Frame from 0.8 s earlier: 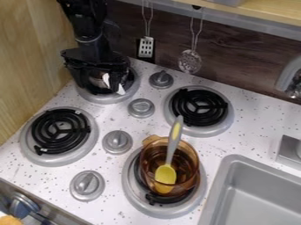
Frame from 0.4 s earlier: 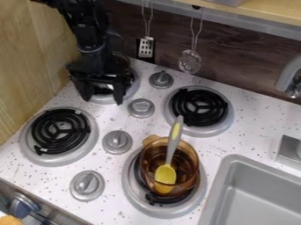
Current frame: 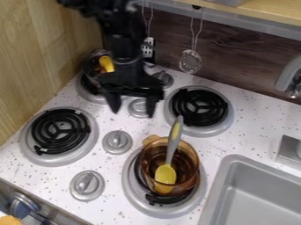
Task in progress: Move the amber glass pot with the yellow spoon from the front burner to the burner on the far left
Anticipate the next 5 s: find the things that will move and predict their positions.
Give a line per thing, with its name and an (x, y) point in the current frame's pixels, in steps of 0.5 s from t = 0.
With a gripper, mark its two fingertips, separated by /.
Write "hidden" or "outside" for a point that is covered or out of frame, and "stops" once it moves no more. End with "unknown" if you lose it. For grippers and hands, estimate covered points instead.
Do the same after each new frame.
amber glass pot: (170, 166) (170, 166) (170, 166) (170, 166) (170, 167) (170, 168) (170, 168) (168, 152) (139, 131) (103, 116) (65, 114)
yellow spoon with grey handle: (170, 155) (170, 155) (170, 155) (170, 155) (172, 155) (174, 155) (176, 155) (174, 136) (148, 116) (117, 103) (83, 103)
black robot gripper: (115, 113)/(150, 117) (126, 135)/(167, 137) (123, 154)/(165, 155) (122, 170)/(161, 169) (126, 175)/(157, 174) (131, 177)/(152, 176) (136, 179)/(147, 178) (137, 167)/(145, 164) (108, 147)/(116, 144) (72, 130)/(80, 128) (36, 124)/(44, 124)

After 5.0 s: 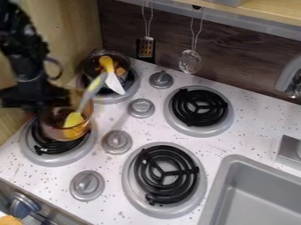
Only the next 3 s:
amber glass pot: (65, 114) (58, 117) (53, 119) (49, 120) stops
yellow spoon with grey handle: (83, 103) (86, 111) (79, 116) (77, 114) stops
black robot gripper: (36, 124)/(44, 124) (30, 128)/(38, 126) (25, 128)/(35, 128) (18, 129)/(49, 128) (26, 116)/(61, 115) (45, 110)/(83, 109) (104, 129)/(141, 125)

